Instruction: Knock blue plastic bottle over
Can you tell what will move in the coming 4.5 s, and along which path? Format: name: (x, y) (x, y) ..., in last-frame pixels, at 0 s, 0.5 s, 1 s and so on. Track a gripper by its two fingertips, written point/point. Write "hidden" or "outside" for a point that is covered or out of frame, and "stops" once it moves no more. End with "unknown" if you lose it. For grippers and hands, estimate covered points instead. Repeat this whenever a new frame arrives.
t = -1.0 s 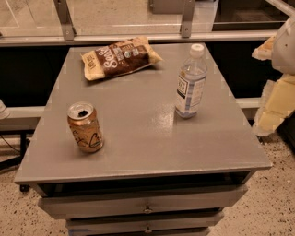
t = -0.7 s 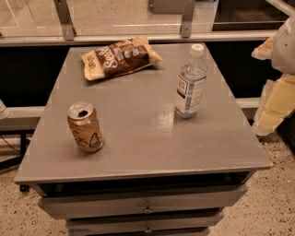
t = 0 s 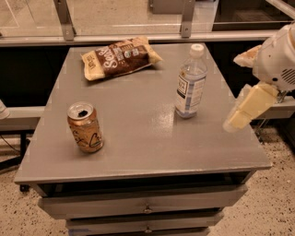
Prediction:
clear plastic bottle with blue label: (191, 84) (191, 84) (191, 84) (185, 85) (167, 86) (152, 88) (141, 87) (134, 88) (137, 92) (136, 90)
robot gripper: (227, 127)/(236, 60) (207, 122)/(226, 61) (186, 115)/(213, 62) (164, 107)/(196, 61) (143, 97)/(174, 62) (129, 91)/(160, 62) (132, 96)/(163, 63) (145, 99)/(175, 62) (180, 101)/(207, 59) (203, 99)/(224, 54)

